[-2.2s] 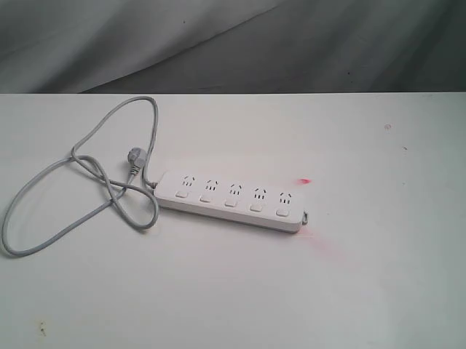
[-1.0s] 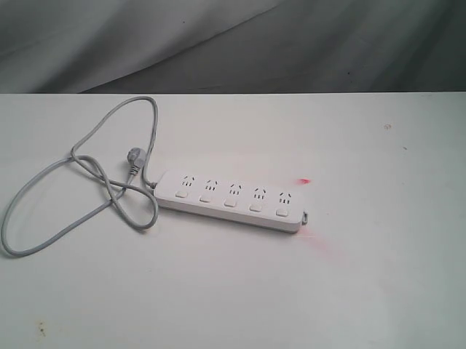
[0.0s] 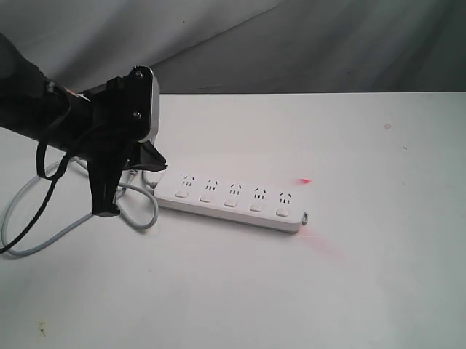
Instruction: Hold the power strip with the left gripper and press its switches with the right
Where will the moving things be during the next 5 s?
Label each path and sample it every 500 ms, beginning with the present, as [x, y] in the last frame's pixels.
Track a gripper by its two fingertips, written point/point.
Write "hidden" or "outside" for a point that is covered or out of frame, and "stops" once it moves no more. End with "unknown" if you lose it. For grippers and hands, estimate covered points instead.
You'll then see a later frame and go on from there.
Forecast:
robot's left gripper: [162, 164]/[162, 165] [165, 131]/[168, 189] [189, 131]/[178, 184] [177, 146]/[166, 190] [178, 145]/[169, 186] [179, 161]/[169, 201] [174, 168]/[165, 206] [173, 174]/[165, 211] [175, 176]/[168, 213] [175, 179]/[168, 212] [175, 182]/[167, 214]

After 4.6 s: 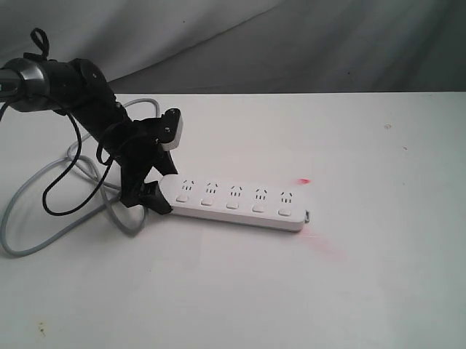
robot's right gripper: outside outside outside outside outside outside outside outside outside outside [316, 185]/[316, 185]

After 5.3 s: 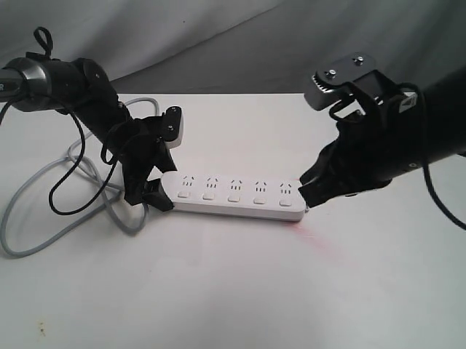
robot's right gripper: [273, 205]/[273, 205] [183, 164]/[183, 164] [172, 199]/[177, 180] [146, 200]/[158, 171] [133, 201]/[145, 172] [135, 212]/[145, 182] [136, 212]/[146, 182] [139, 217]/[149, 187] [141, 217]/[150, 187] [142, 222]/[149, 191] [143, 224]/[149, 192]

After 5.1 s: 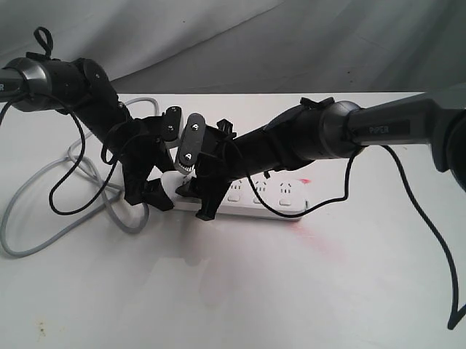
robot's right gripper: [144, 224]/[149, 192] [144, 220]/[149, 189] [164, 207]/[168, 175] [167, 217]/[171, 186] [168, 220]/[172, 189] [168, 221]/[172, 190] [172, 224]/[174, 192] [171, 200]/[174, 166] [191, 213]/[193, 181] [194, 219]/[196, 186] [197, 219]/[198, 187]

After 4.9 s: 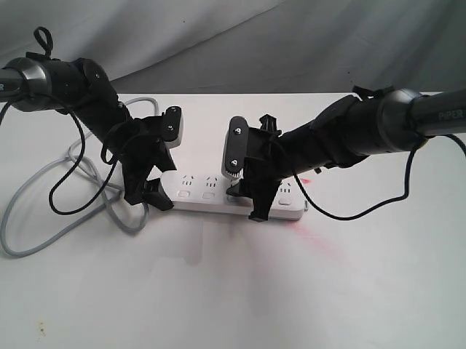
robot's right gripper: [197, 219]/[198, 187] [196, 220]/[197, 187] [200, 225]/[202, 192] [194, 223]/[196, 190] [209, 207]/[212, 173] [216, 209]/[219, 176] [217, 207]/[221, 174] [223, 218]/[227, 185] [222, 221]/[227, 189] [225, 225]/[230, 193] [224, 218]/[227, 184]

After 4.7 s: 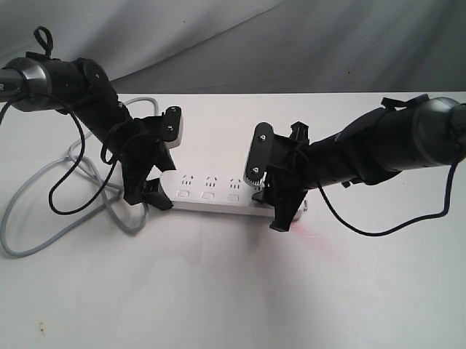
robot's right gripper: [226, 222]/[230, 190] [224, 207]/[228, 173] [242, 212]/[247, 179] [250, 218]/[256, 186] [249, 221]/[256, 189] [247, 219]/[255, 188] [240, 141]/[258, 111] [304, 114]/[304, 113] [321, 129]/[321, 129] [368, 81]/[368, 81] outside

